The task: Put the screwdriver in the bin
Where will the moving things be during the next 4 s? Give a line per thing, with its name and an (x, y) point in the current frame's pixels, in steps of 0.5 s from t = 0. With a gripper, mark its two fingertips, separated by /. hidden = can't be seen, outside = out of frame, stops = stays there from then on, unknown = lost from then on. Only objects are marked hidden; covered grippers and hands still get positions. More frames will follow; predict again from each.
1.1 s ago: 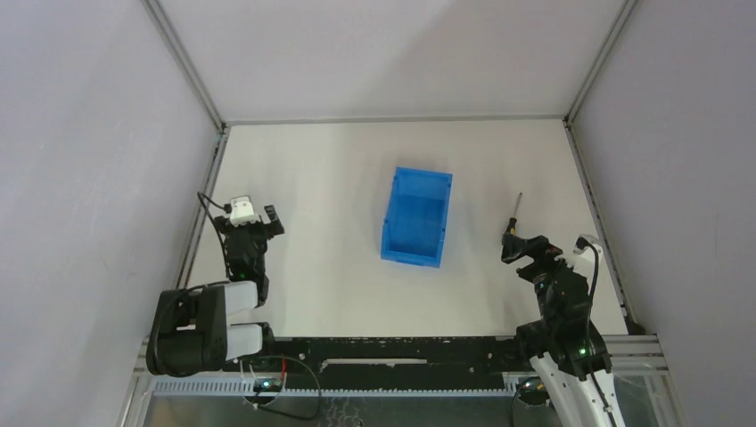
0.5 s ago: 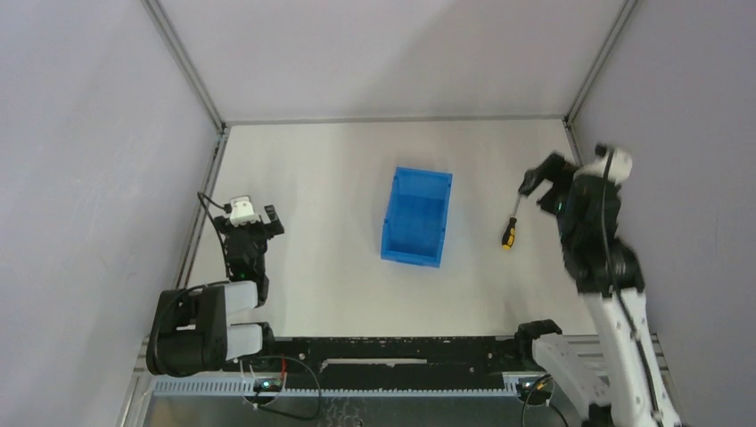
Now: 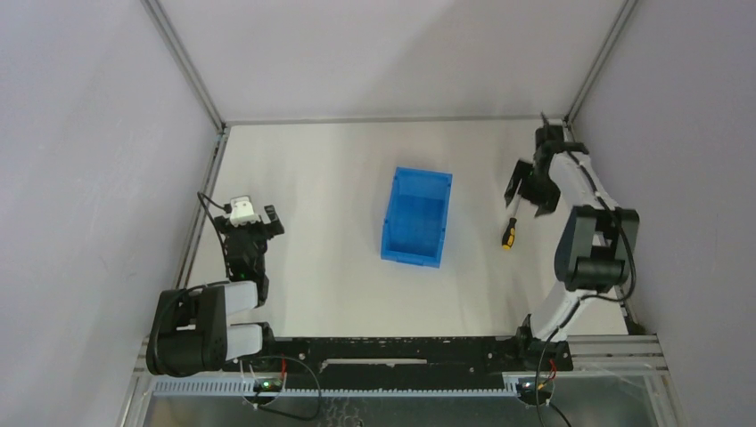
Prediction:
black and yellow screwdriver: (513, 222) (514, 221) (516, 211) (484, 200) (417, 203) (418, 225) stops
right gripper: (507, 204)/(536, 216) (510, 229)/(517, 231) (510, 219)/(518, 222) (478, 209)/(486, 211) (414, 209)/(423, 209) (413, 229)/(426, 227) (410, 215)/(439, 212) (443, 206)/(466, 210) (482, 239)/(504, 249)

